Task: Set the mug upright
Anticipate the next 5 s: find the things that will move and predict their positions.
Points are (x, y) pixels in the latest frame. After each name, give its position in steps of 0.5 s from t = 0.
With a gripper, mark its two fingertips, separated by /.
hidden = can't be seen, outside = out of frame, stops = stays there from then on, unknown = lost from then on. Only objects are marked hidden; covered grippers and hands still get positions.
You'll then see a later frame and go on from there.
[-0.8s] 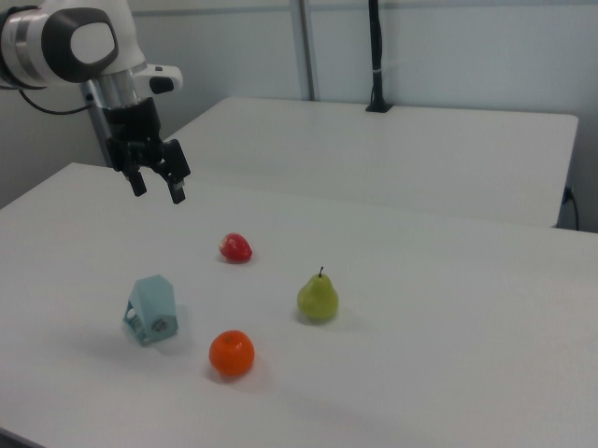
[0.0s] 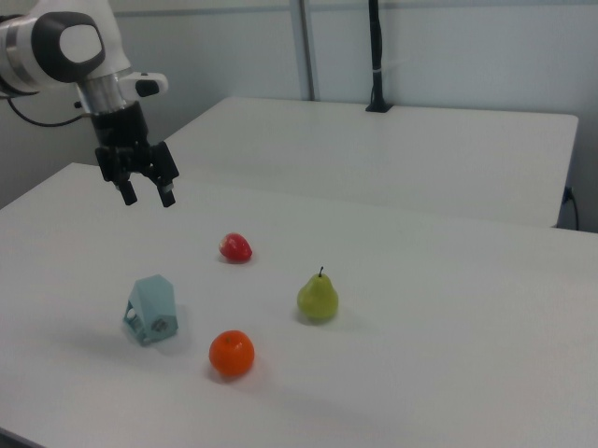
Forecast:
teal hexagonal mug: (151, 309) (151, 309) (151, 309) (149, 311) (144, 315) (139, 319) (141, 301) (146, 269) (150, 260) (151, 268) (153, 276)
black robot gripper: (131, 203)/(169, 205) (140, 230)/(164, 230) (144, 260)/(161, 261) (145, 280)/(158, 284) (146, 286)/(155, 290) (146, 292)/(152, 297) (150, 276)/(156, 282) (156, 247)/(162, 252) (158, 234)/(174, 238) (158, 234)/(188, 235) (157, 233)/(203, 233)

